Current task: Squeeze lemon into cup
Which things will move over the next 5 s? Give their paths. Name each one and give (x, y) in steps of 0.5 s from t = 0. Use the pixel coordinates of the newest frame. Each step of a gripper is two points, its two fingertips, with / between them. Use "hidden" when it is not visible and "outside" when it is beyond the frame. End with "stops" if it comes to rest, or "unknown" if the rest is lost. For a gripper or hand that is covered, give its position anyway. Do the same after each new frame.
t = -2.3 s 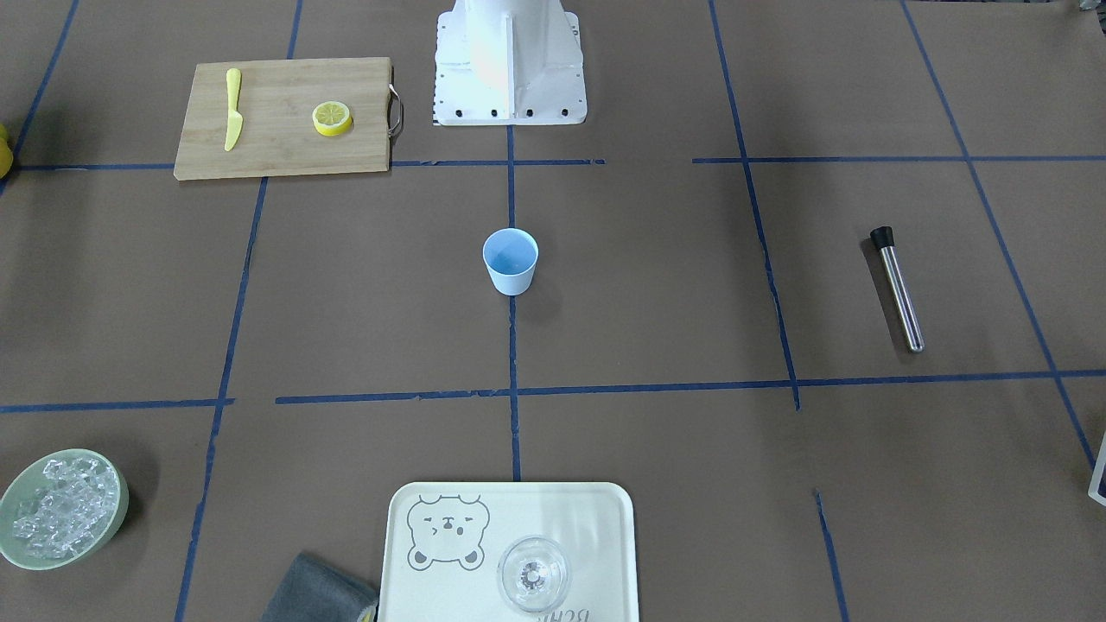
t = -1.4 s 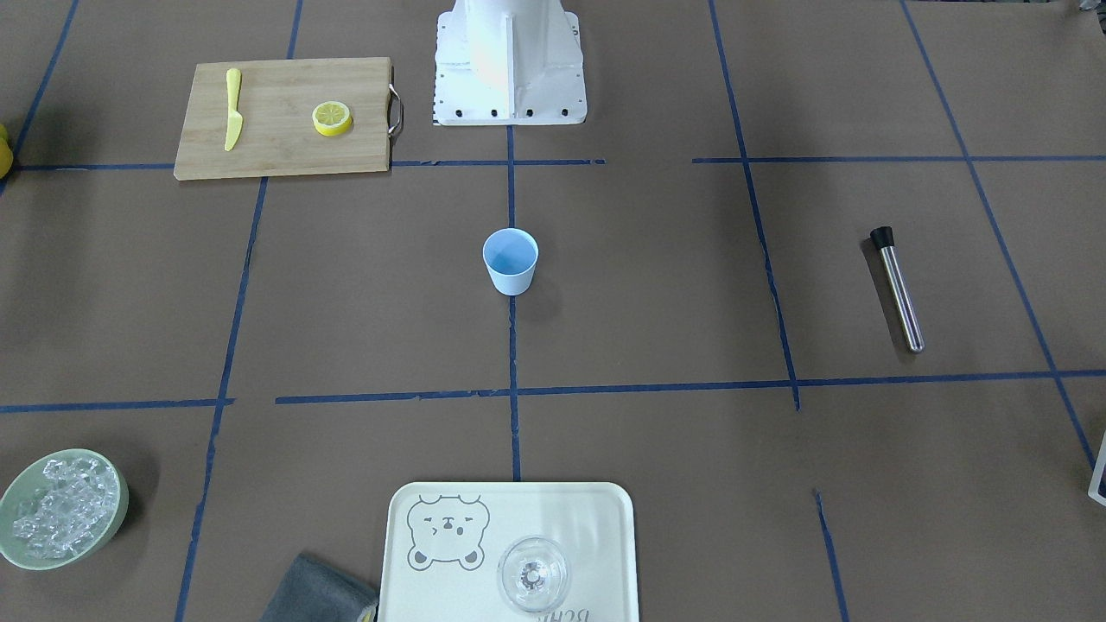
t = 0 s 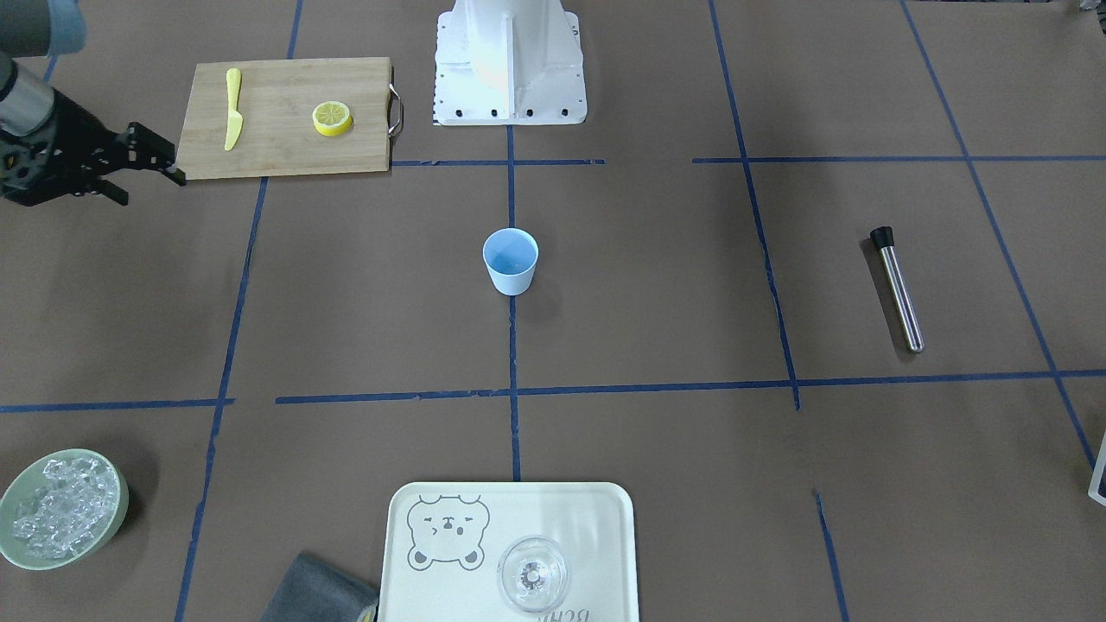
robot's right gripper: (246, 162)/(193, 178) (315, 123)/(264, 133) (338, 100)/(286, 106) (353, 102)/(300, 105) (360, 108)/(308, 111) (359, 113)/(307, 114) (358, 116)/(309, 118) (356, 120)/(309, 121) (356, 121)/(309, 122) (353, 124)/(318, 125) (354, 126)/(320, 126)

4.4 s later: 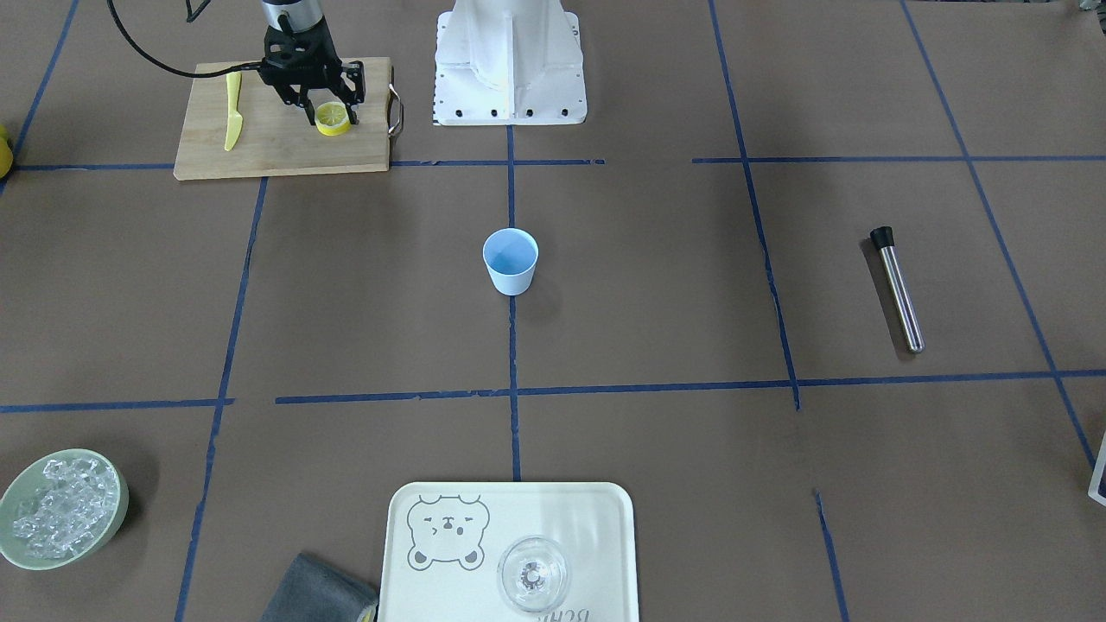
lemon slice: (332, 117) (332, 119) (333, 120) (333, 120) (331, 118) (339, 122) (367, 143) (394, 164) (427, 185) (462, 207) (495, 228)
robot's right gripper: (353, 123)/(316, 124) (355, 125)/(321, 126) (350, 126)/(320, 127) (348, 123)/(320, 124) (347, 119)/(317, 120) (352, 118)/(322, 119) (376, 127)/(346, 129) (417, 167)/(386, 168) (464, 196)/(431, 194) (502, 221)/(468, 219) (519, 235)/(485, 232)

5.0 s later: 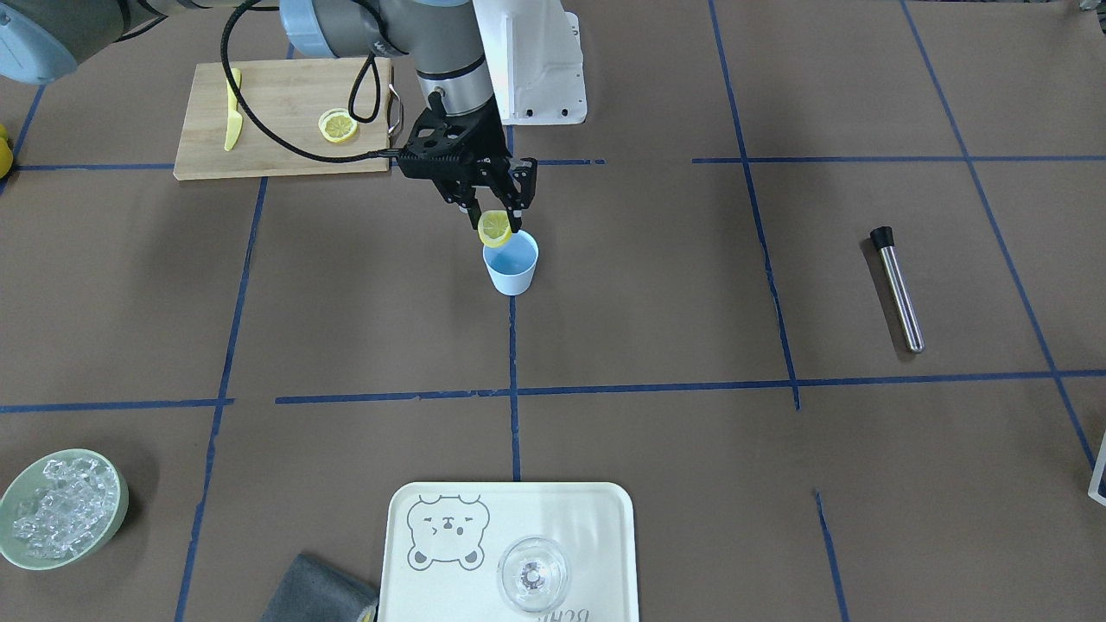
lemon slice: (494, 226) (502, 244) (510, 261) stops
robot's left gripper: outside outside outside outside (1092, 235)/(1032, 215) (1003, 269)/(946, 253) (964, 302)/(911, 296) (959, 316)/(908, 314) (943, 317)/(901, 315) (925, 320)/(888, 317) (910, 321)/(887, 320)
robot's right gripper: (517, 234)/(483, 230) (524, 246)/(488, 242) (524, 250)/(485, 244) (529, 246)/(478, 239) (460, 225)/(400, 222) (345, 229)/(281, 229) (273, 236)/(206, 240) (243, 237)/(176, 243) stops

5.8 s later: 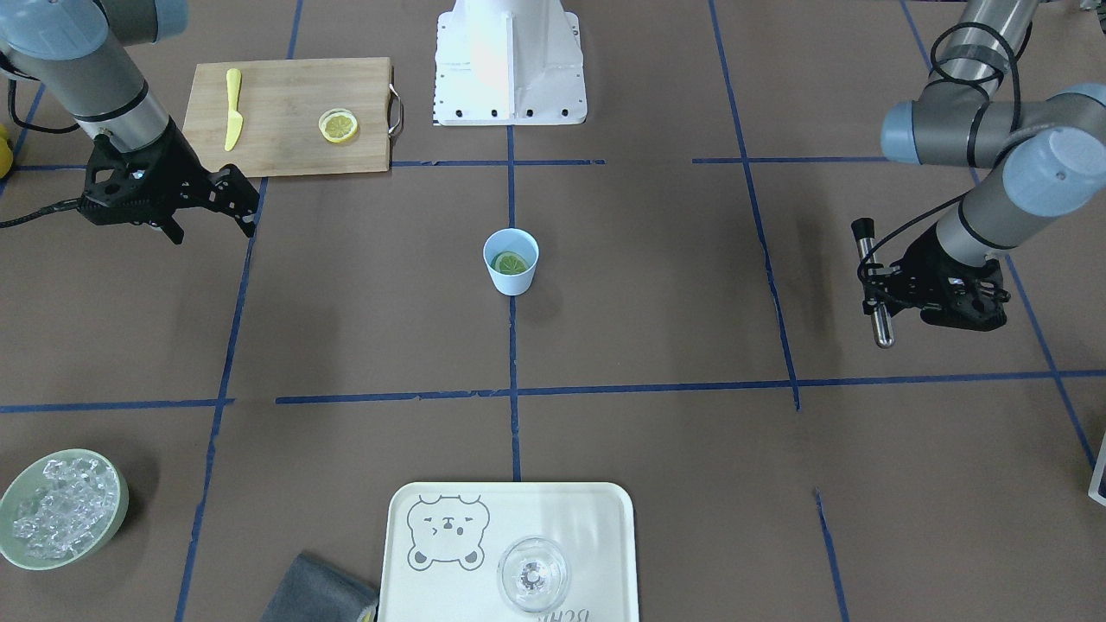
steel muddler with black tip: (873, 282) (746, 235) (620, 188) (544, 186) (515, 223) (509, 236) (507, 244) (501, 237) (493, 223) (485, 209) (514, 234)
robot's left gripper: (880, 314)/(862, 311) (748, 255)/(728, 246) (576, 189)/(557, 172) (501, 197)/(481, 179) (512, 224)/(490, 211) (511, 242)/(490, 231) (507, 248)/(487, 238) (506, 251)/(488, 241) (506, 250)/(487, 240) (493, 229)/(473, 219) (475, 178)/(453, 166)
robot's right gripper: (251, 233)/(185, 239) (244, 231)/(178, 237) (219, 233)/(152, 238) (187, 235)/(120, 237) stops

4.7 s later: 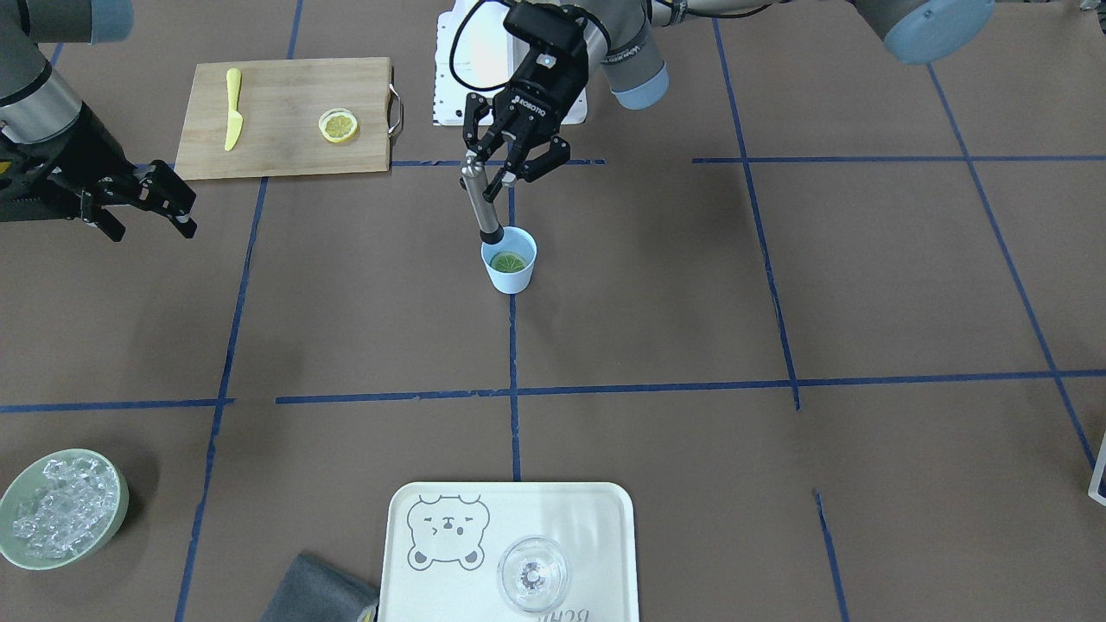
steel muddler with black tip: (482, 204) (531, 251) (586, 297) (704, 348) (780, 335) (837, 296) (878, 289) (909, 292) stops
robot's left gripper: (480, 201)/(460, 190) (487, 197)/(464, 187) (578, 300)/(554, 294) (710, 372)/(688, 367) (835, 358)/(814, 354) (868, 315)/(849, 315) (899, 315)/(881, 317) (928, 327)/(909, 328) stops

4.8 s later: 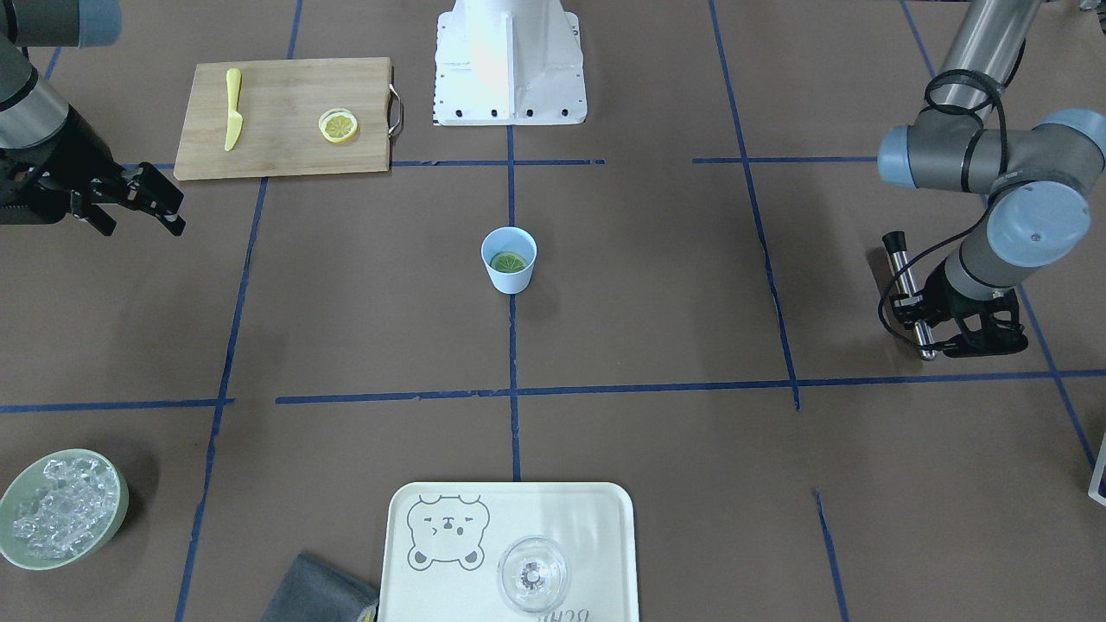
robot's left gripper: (924, 326)/(906, 328) (926, 325)/(906, 326) (943, 321)/(894, 323) (1007, 319)/(942, 312) outside/(1071, 270) outside outside outside outside stops
robot's right gripper: (180, 230)/(115, 230) (180, 230)/(116, 230) (177, 230)/(113, 230) (111, 239)/(46, 240) outside outside outside outside outside outside outside

